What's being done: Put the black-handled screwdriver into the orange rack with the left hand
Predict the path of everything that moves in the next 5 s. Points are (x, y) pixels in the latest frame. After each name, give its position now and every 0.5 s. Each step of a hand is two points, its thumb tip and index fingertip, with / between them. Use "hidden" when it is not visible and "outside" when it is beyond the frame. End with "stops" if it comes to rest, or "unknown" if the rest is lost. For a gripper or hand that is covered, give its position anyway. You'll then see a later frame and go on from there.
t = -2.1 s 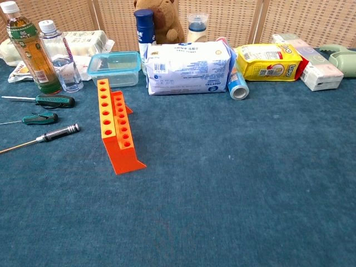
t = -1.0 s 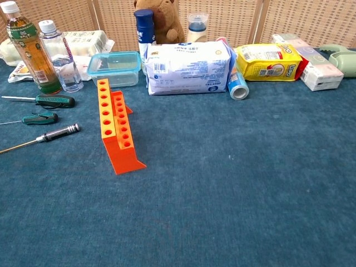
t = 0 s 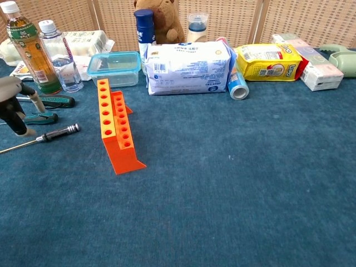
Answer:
left robot hand: (36, 133)/(43, 111) (49, 150)/(56, 114) (59, 156)/(68, 109) (66, 160)/(78, 118) (67, 162)/(80, 125) (64, 166)/(77, 129) (59, 165)/(75, 131) (56, 153)/(73, 125) (61, 149)/(76, 129) (63, 148)/(75, 134) (61, 146)/(72, 135)

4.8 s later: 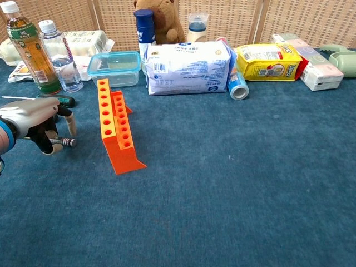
black-handled screwdriver: (47, 140) (47, 140) (47, 140) (48, 138) (49, 133) (46, 130) (38, 113) (35, 96) (28, 63) (36, 28) (53, 24)
left robot hand: (62, 147)/(74, 136) (58, 145)/(69, 133) (60, 146)/(71, 137) (63, 145)/(74, 138) (63, 143)/(74, 138) (57, 138)/(69, 134) (35, 108)/(49, 103) (16, 78)/(33, 74) (2, 36)/(18, 33) (5, 5)/(24, 5) (23, 0)/(40, 0)

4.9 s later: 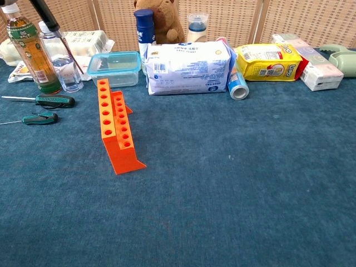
black-handled screwdriver: (51, 23) (62, 31) (69, 34) (78, 39) (81, 45) (83, 51) (86, 56) (89, 61) (92, 69) (94, 72) (98, 76)
left robot hand: (19, 0)/(38, 0) (35, 1)/(49, 0) (44, 5)/(57, 0) (55, 11)/(69, 5) (60, 20)/(74, 15) (64, 28)/(77, 23) (66, 32)/(79, 28) (70, 39)/(83, 34) (74, 48)/(86, 43) (78, 50)/(89, 43) (80, 48)/(92, 35)

